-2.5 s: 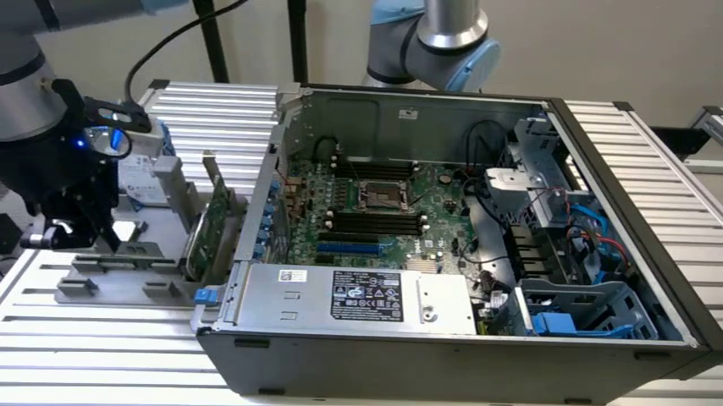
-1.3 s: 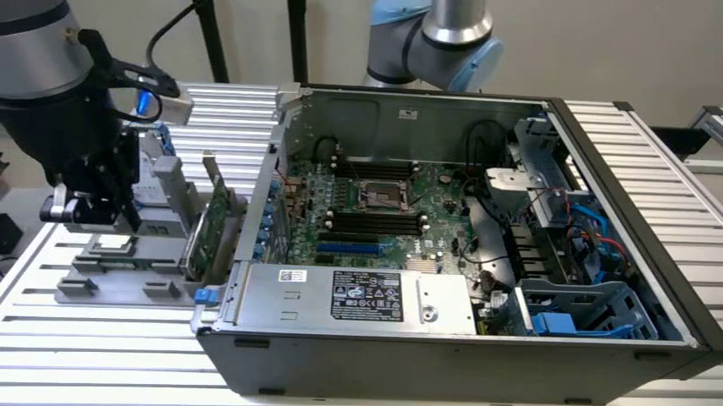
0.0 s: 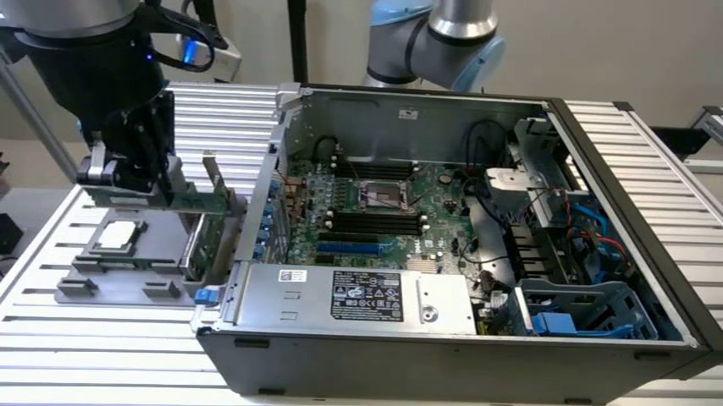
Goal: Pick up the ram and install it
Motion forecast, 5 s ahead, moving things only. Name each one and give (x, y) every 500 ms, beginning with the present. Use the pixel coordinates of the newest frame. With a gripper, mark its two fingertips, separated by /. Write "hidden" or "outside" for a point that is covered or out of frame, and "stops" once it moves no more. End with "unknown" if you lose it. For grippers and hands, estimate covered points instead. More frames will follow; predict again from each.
green RAM stick: (159, 200) (179, 196) (198, 192) (218, 190) (241, 190) (264, 191) (288, 191) (311, 191) (335, 191) (357, 188) (370, 182)
gripper: (162, 200)/(162, 200) (182, 193)/(182, 193) (204, 190)/(204, 190) (227, 189)/(227, 189) (250, 190)/(250, 190) (273, 190)/(273, 190) (295, 190)/(295, 190) (318, 190)/(318, 190) (341, 190)/(341, 190) (363, 189)/(363, 189) (378, 183)/(378, 183)

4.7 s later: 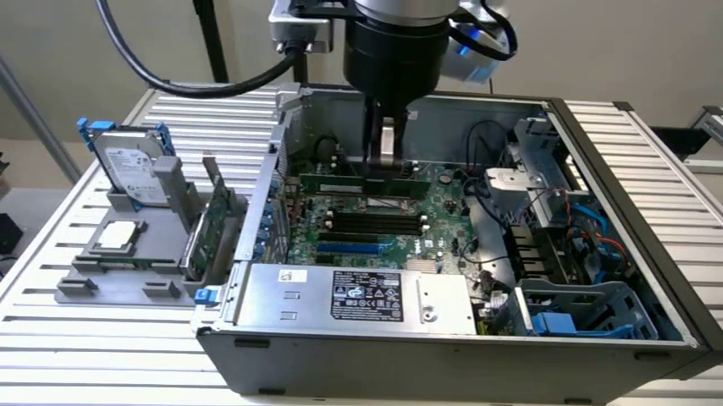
green RAM stick: (365, 187) (373, 179) (378, 173) (379, 170) (380, 168) (380, 168) (380, 168) (380, 168) (382, 170) (385, 174) (385, 176)
gripper: (371, 187)/(371, 187) (382, 180)/(382, 180) (386, 171)/(386, 171) (387, 170)/(387, 170) (386, 169)/(386, 169) (386, 169)/(386, 169) (386, 169)/(386, 169) (386, 169)/(386, 169) (388, 172)/(388, 172) stops

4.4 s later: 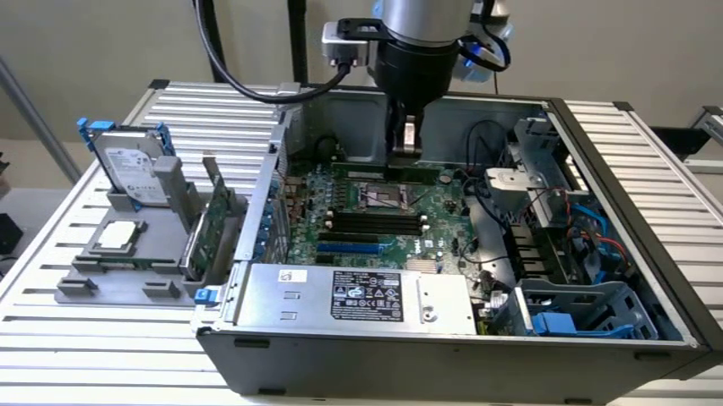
green RAM stick: (385, 174) (385, 176) (385, 179) (384, 183) (383, 186) (382, 191) (382, 196) (381, 201) (380, 205) (379, 209) (378, 212)
gripper: (391, 174)/(391, 174) (391, 175)/(391, 175) (390, 178)/(390, 178) (389, 182)/(389, 182) (388, 187)/(388, 187) (387, 190)/(387, 190) (386, 195)/(386, 195) (386, 199)/(386, 199) (385, 204)/(385, 204) (384, 209)/(384, 209) (384, 214)/(384, 214)

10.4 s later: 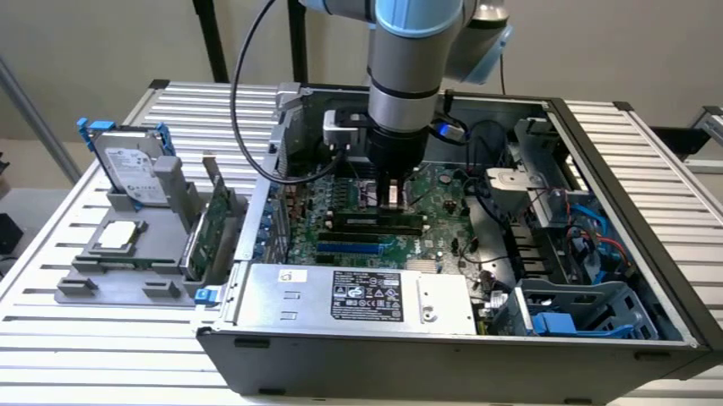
gripper: (382, 221)/(382, 221) (382, 222)/(382, 222) (382, 222)/(382, 223) (382, 195)/(385, 237) (382, 189)/(385, 231) (382, 213)/(382, 213) stops

